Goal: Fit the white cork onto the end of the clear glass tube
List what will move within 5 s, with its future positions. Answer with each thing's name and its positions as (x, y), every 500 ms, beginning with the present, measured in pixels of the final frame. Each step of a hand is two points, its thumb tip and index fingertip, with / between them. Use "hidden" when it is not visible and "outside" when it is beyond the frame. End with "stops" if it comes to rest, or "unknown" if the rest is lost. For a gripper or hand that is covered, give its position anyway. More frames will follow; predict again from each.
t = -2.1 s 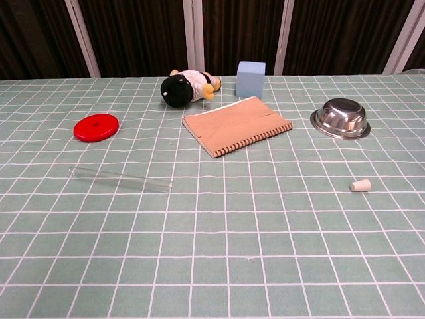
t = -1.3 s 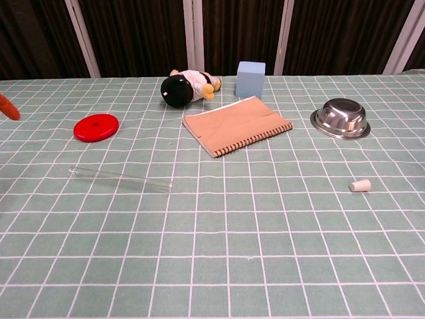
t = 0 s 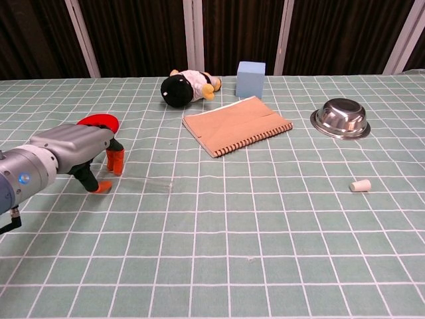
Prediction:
clear glass tube: (121, 179) (122, 179) (132, 159) (131, 127) (123, 99) (116, 91) (112, 85) (111, 85) (111, 86) (115, 92) (134, 110)
white cork: (361, 186) (361, 186) (361, 186) (361, 186) (361, 186) (361, 186) (361, 186) (361, 186) (361, 185) (362, 175) (360, 131)
left robot hand: (110, 185)/(118, 173) (113, 181)/(121, 171) (120, 162)/(128, 154) (118, 133)/(126, 123) (111, 105)/(118, 96) (104, 97)/(111, 89) (100, 91)/(107, 82) (99, 90)/(106, 82) (98, 91)/(106, 83) (102, 99)/(109, 90) (122, 118)/(127, 109)
right robot hand: outside outside outside outside (414, 167)/(400, 147) (386, 186)/(376, 168) (371, 188)/(363, 171) (370, 193)/(362, 177) (367, 194)/(360, 179) (364, 182)/(361, 169) (362, 139)/(360, 125)

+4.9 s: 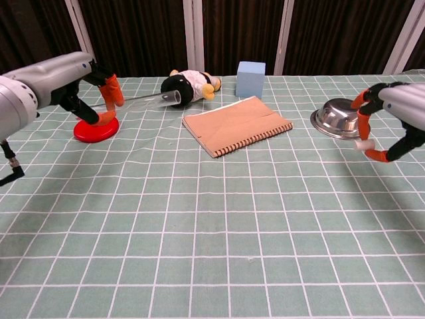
clear glass tube: (127, 106) (156, 121) (170, 116) (179, 116) (181, 117) (183, 120) (184, 121) (183, 120) stops
white cork: (365, 145) (341, 87) (308, 81) (289, 81) (271, 80) (256, 84) (248, 84) (251, 82) stops
left robot hand: (115, 114)/(120, 105) (147, 130)/(149, 122) (160, 127)/(162, 118) (169, 127)/(171, 119) (174, 128)/(174, 120) (177, 130)/(177, 122) (177, 132)/(177, 124) (177, 131)/(177, 123) stops
right robot hand: (366, 153)/(364, 139) (343, 96)/(341, 80) (311, 90)/(307, 74) (293, 89)/(288, 74) (275, 88)/(269, 73) (260, 90)/(254, 76) (252, 90)/(246, 76) (255, 89)/(250, 74) stops

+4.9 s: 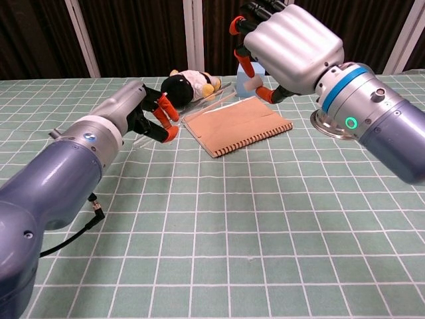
clear glass tube: (183, 117) (186, 119) (190, 120) (193, 122) (197, 122) (199, 118) (200, 115) (197, 120) (195, 124) (195, 133) (192, 155)
white cork: (253, 84) (248, 84) (246, 86) (245, 87) (244, 87) (247, 82) (253, 90) (251, 113) (251, 125) (252, 137) (248, 164)
left robot hand: (177, 128)/(177, 120) (179, 130)/(179, 122) (182, 131)/(182, 123) (185, 132)/(185, 126) (190, 134)/(189, 126) (193, 130)/(192, 123) (191, 126)/(191, 118) (185, 128)/(186, 119) (183, 130)/(184, 121) (183, 139)/(185, 130) (180, 161)/(183, 152)
right robot hand: (257, 91)/(252, 76) (252, 91)/(247, 76) (250, 93)/(244, 78) (249, 94)/(243, 80) (248, 93)/(242, 80) (251, 88)/(242, 75) (258, 96)/(222, 44) (266, 98)/(231, 46) (274, 95)/(240, 43) (285, 81)/(253, 27) (295, 66)/(264, 9)

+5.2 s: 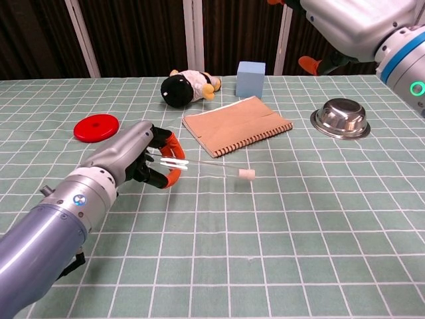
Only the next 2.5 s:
clear glass tube: (191, 164) (189, 174) (181, 183) (170, 189) (165, 193) (165, 193)
white cork: (246, 174) (244, 185) (236, 193) (226, 196) (222, 197) (222, 197)
left robot hand: (179, 170)/(182, 160) (177, 178)/(181, 168) (168, 187)/(173, 176) (156, 192)/(161, 181) (144, 181)/(152, 162) (137, 163)/(145, 132)
right robot hand: (299, 60)/(269, 1) (303, 52)/(279, 0) (303, 47)/(280, 0) (299, 45)/(279, 0) (301, 42)/(283, 0) (306, 37)/(289, 0)

